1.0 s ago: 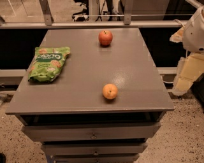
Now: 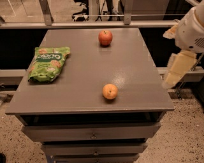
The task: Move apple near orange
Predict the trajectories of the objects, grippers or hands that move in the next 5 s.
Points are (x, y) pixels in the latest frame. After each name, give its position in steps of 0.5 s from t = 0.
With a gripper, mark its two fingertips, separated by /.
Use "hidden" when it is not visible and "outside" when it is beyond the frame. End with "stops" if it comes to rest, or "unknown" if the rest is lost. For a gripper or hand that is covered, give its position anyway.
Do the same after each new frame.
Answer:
robot gripper: (165, 86)/(164, 35) (144, 70)/(150, 25) (131, 61)/(141, 21) (123, 57)/(134, 22) (120, 55)/(133, 22) (114, 51)/(131, 23) (107, 47)/(126, 23) (101, 47)/(119, 25) (97, 47)/(113, 26) (98, 46)/(111, 28) (100, 43)/(110, 30)

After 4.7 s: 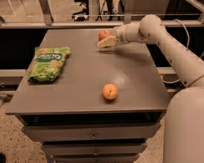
red apple: (106, 38) (107, 36) (109, 35) (116, 35) (127, 45) (135, 56) (133, 63) (131, 70) (129, 74) (127, 76) (126, 77)
robot gripper: (98, 45)/(110, 29) (101, 42)/(110, 30) (104, 40)/(110, 30) (111, 41)/(118, 28) (122, 51)/(127, 38) (132, 62)/(133, 48) (131, 70)/(131, 54) (131, 78)/(129, 61) (130, 83)/(126, 64) (128, 85)/(123, 66) (128, 86)/(122, 67)

